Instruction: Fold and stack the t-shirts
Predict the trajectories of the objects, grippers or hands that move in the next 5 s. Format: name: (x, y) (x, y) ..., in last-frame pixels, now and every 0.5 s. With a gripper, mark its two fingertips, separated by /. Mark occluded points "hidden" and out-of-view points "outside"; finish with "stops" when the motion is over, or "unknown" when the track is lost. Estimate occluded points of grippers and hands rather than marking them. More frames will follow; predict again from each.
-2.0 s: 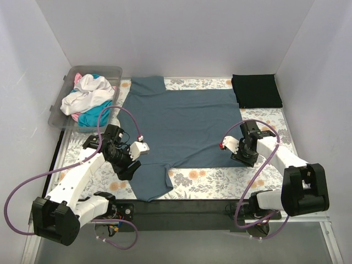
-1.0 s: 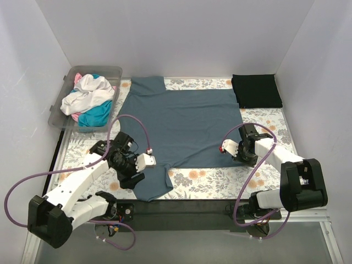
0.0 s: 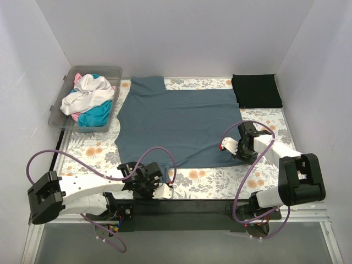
blue-grey t-shirt: (175, 133) (175, 133) (176, 135) (177, 130) (178, 127) (178, 125) stops
robot's left gripper: (145, 192)/(143, 202) (145, 193)/(145, 194) (141, 190)/(141, 191) (138, 164)/(138, 165) (138, 135)/(139, 136) (140, 126)/(140, 127) (140, 121)/(141, 122) (141, 120)/(142, 121) (141, 120)/(141, 121) (140, 118)/(141, 121) (125, 136)/(134, 141)
robot's right gripper: (249, 163)/(249, 163) (250, 163)/(250, 163) (255, 162)/(255, 162) (253, 145)/(253, 145) (250, 140)/(250, 140) (249, 136)/(249, 136) (248, 136)/(248, 136) (247, 135)/(247, 135) (247, 134)/(247, 134) (246, 134)/(248, 129) (251, 136)/(257, 131)

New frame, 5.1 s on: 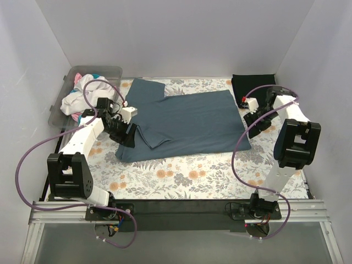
robot's left gripper: (126, 142)/(135, 146) (123, 151)/(132, 154) (124, 160)/(125, 161) (117, 158)/(123, 160) (125, 128)/(132, 129) (131, 130)/(139, 131) (133, 128)/(141, 130) (134, 128)/(140, 129) (138, 130)/(144, 131) (141, 130)/(142, 131) (139, 121)/(140, 121)
robot's right gripper: (249, 138)/(255, 134) (245, 147)/(251, 144) (247, 150)/(247, 150) (250, 154)/(254, 152) (247, 137)/(250, 134) (242, 141)/(246, 138) (243, 143)/(244, 142) (244, 142)/(244, 142) (244, 142)/(244, 142) (244, 142)/(244, 142) (245, 137)/(245, 137)

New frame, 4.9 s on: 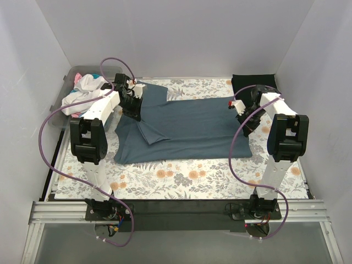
robot's left gripper: (139, 120)/(140, 120) (140, 117)/(141, 117) (131, 124)/(140, 125) (147, 142)/(154, 142) (150, 142)/(156, 142) (150, 143)/(153, 144) (154, 128)/(155, 128) (161, 124)/(162, 124) (166, 117)/(167, 117) (162, 114)/(168, 116) (163, 117)/(169, 119)
robot's right gripper: (246, 136)/(246, 136) (245, 133)/(245, 133) (241, 131)/(245, 127) (222, 133)/(225, 131) (225, 136)/(227, 133) (227, 136)/(229, 134) (228, 138)/(231, 136) (229, 142)/(231, 139) stops

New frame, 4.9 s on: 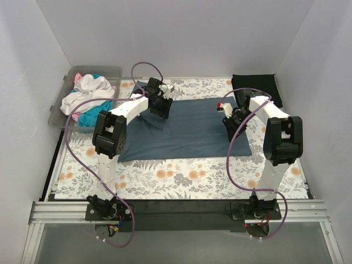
robot's left gripper: (163, 116)/(168, 118) (165, 118)/(167, 119) (169, 119)/(170, 120) (171, 118)/(176, 120) (143, 116)/(151, 118) (127, 153)/(134, 156) (123, 162)/(130, 165) (123, 159)/(130, 162) (123, 162)/(129, 166) (130, 118)/(139, 122) (135, 109)/(144, 111)
robot's right gripper: (230, 141)/(231, 140) (230, 142)/(232, 141) (230, 142)/(232, 141) (231, 142)/(232, 141) (235, 145)/(237, 143) (242, 159)/(244, 157) (244, 164)/(246, 161) (238, 148)/(240, 147) (244, 159)/(246, 157) (236, 117)/(244, 112) (231, 108)/(237, 105)

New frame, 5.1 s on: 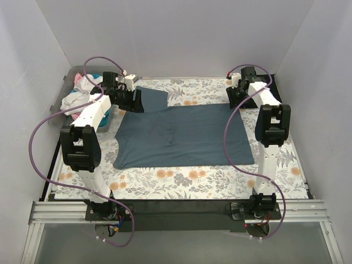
robot's left gripper: (135, 109)/(144, 111) (134, 110)/(144, 112) (132, 110)/(142, 111) (133, 108)/(142, 109) (132, 108)/(142, 108) (132, 107)/(141, 107) (131, 103)/(141, 103) (130, 102)/(139, 102) (130, 100)/(139, 100) (135, 97)/(136, 97) (134, 94)/(135, 94)
robot's right gripper: (231, 108)/(238, 105) (231, 106)/(237, 104) (231, 105)/(235, 104) (230, 104)/(236, 103) (231, 103)/(236, 103) (231, 103)/(236, 102) (232, 103)/(232, 103) (232, 103)/(232, 103) (232, 103)/(232, 103) (231, 104)/(231, 104) (236, 97)/(236, 97)

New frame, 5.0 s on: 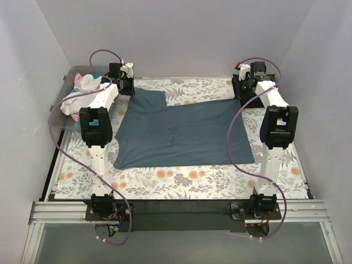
blue-grey t-shirt: (180, 132) (184, 134) (184, 137) (185, 143) (185, 145) stops
robot's left gripper: (134, 94)/(135, 94) (130, 97)/(131, 97) (124, 104)/(124, 104) (121, 122)/(122, 123) (122, 140)/(123, 141) (121, 138)/(122, 138) (121, 148)/(122, 149) (122, 154)/(123, 155) (122, 155)/(123, 155) (122, 152)/(123, 152) (121, 150)/(127, 152)
robot's right gripper: (236, 98)/(236, 98) (240, 101)/(240, 101) (243, 109)/(243, 109) (244, 120)/(244, 120) (244, 129)/(244, 129) (245, 130)/(245, 130) (245, 136)/(245, 136) (245, 136)/(245, 136) (246, 132)/(246, 132) (247, 131)/(247, 131) (245, 130)/(249, 126)

